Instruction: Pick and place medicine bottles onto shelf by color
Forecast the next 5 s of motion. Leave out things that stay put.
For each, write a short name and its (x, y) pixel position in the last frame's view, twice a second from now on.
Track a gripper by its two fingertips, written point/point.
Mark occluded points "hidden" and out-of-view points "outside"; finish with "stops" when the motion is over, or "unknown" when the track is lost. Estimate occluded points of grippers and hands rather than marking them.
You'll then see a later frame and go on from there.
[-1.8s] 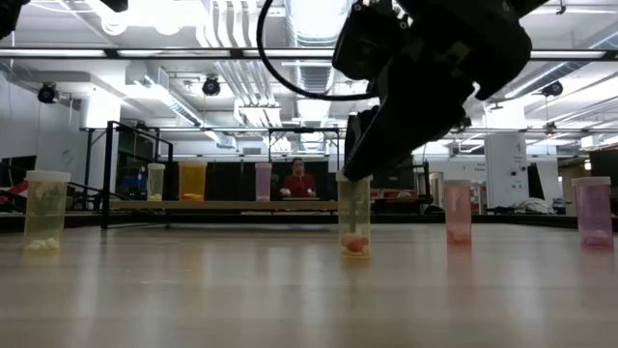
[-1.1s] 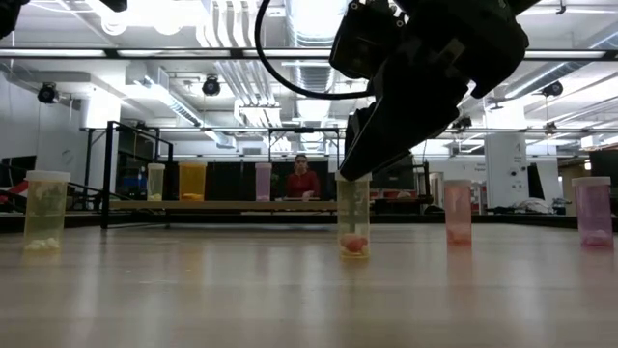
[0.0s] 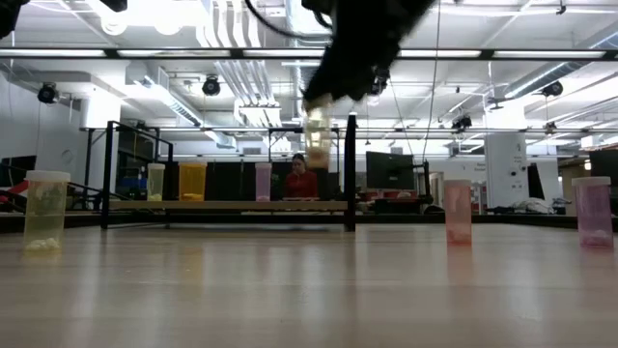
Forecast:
yellow bottle with red pills: (318, 131) (279, 61) (262, 93) (246, 124) (240, 149) (240, 170) (240, 183) stops
robot's right gripper: (303, 101)/(301, 110) (273, 42)/(277, 48) (251, 53)/(255, 59) (239, 105)/(244, 108) (234, 137)/(240, 140) (231, 165)/(237, 168) (235, 169)/(240, 173) (235, 170)/(240, 173) (236, 161)/(246, 168) (289, 74)/(292, 82) (354, 41)/(351, 50)

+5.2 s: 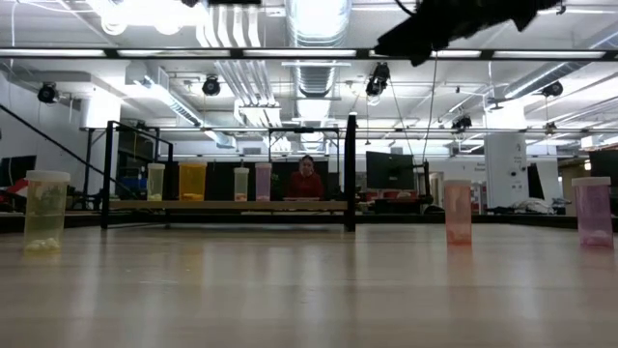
yellow bottle with red pills: (241, 185) (241, 185) (241, 185) (241, 185) (241, 185) (232, 182) hidden hidden (170, 185) stops
robot's left gripper: (259, 4)/outside (250, 109)/(253, 106) (245, 149)/(241, 151) (245, 168)/(241, 172) (244, 169)/(242, 171) (234, 166)/(233, 167) (187, 159)/(191, 161) (171, 165)/(175, 167) (175, 166)/(180, 168) stops
robot's right gripper: (377, 42)/(373, 49) (411, 48)/(406, 56) (415, 58)/(410, 65) stops

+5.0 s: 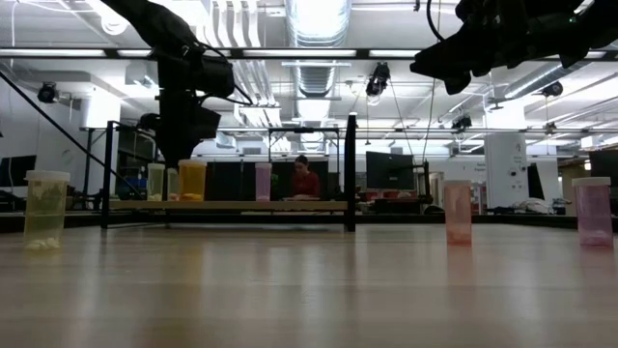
pink medicine bottle: (458, 213) (458, 213) (458, 213) (458, 213) (458, 213) (458, 213) (458, 213) (454, 205) (448, 195) (422, 175) (312, 111)
robot's left gripper: (175, 170)/(180, 173) (174, 166)/(182, 169) (219, 109)/(229, 107) outside outside outside outside outside outside outside outside
robot's right gripper: (414, 58)/(410, 66) (414, 57)/(410, 66) (413, 30)/(407, 41) (428, 28)/(416, 42) (465, 80)/(450, 93) (456, 127)/(447, 132) (469, 171)/(454, 178) (456, 193)/(446, 193) (455, 191)/(450, 191) (420, 130)/(416, 134) (299, 67)/(298, 72)

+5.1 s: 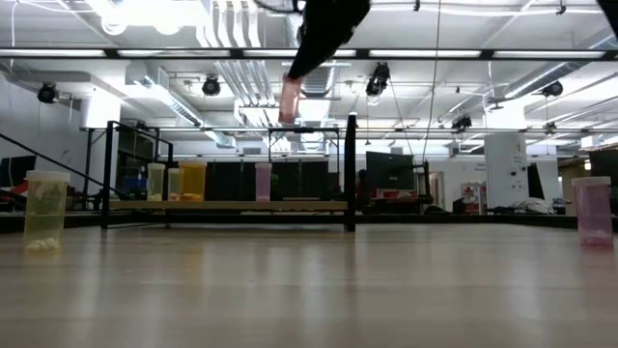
pink medicine bottle: (290, 99) (294, 166) (295, 177) stops
robot's left gripper: outside outside outside outside outside outside outside outside outside (111, 83)/(73, 64) (76, 153)/(38, 142)
robot's right gripper: (291, 81)/(290, 84) (292, 149)/(292, 150) (294, 164)/(294, 165) (293, 169)/(294, 170) (291, 155)/(292, 157) (316, 48)/(313, 56) (360, 28)/(354, 37) outside/(384, 3) (414, 15)/(404, 21) (422, 10)/(411, 17) (421, 13)/(411, 19)

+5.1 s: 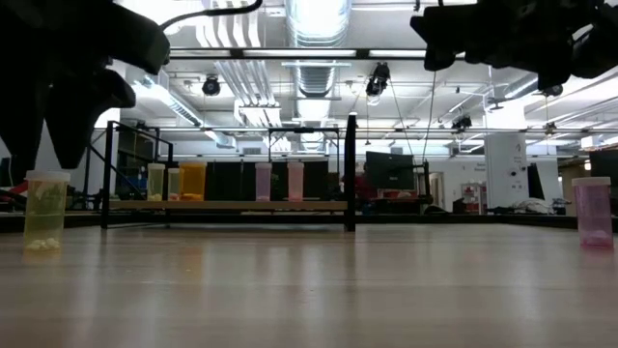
yellow bottle with white pills: (45, 212) (45, 212) (58, 200) (141, 138) (205, 135) hidden hidden hidden hidden hidden hidden
robot's left gripper: (71, 160)/(33, 152) (68, 177)/(30, 172) (59, 176)/(40, 174) (148, 113)/(137, 107) (215, 118)/(213, 117) (197, 143)/(197, 143) (193, 170)/(194, 170) (190, 170)/(192, 170) stops
robot's right gripper: (421, 14)/(411, 21) (421, 15)/(410, 22) (421, 15)/(410, 22) (420, 16)/(410, 23) (418, 19)/(408, 26) (412, 26)/(404, 31) stops

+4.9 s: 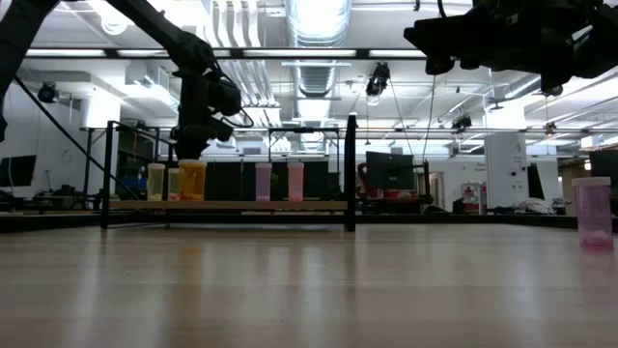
large orange medicine bottle: hidden hidden hidden hidden hidden hidden hidden hidden hidden (132, 96) (176, 93)
robot's left gripper: (185, 174)/(188, 174) (189, 148)/(192, 148) (221, 95)/(223, 92) (150, 48)/(150, 42) outside outside outside outside outside (96, 118)/(103, 105) (208, 99)/(206, 95)

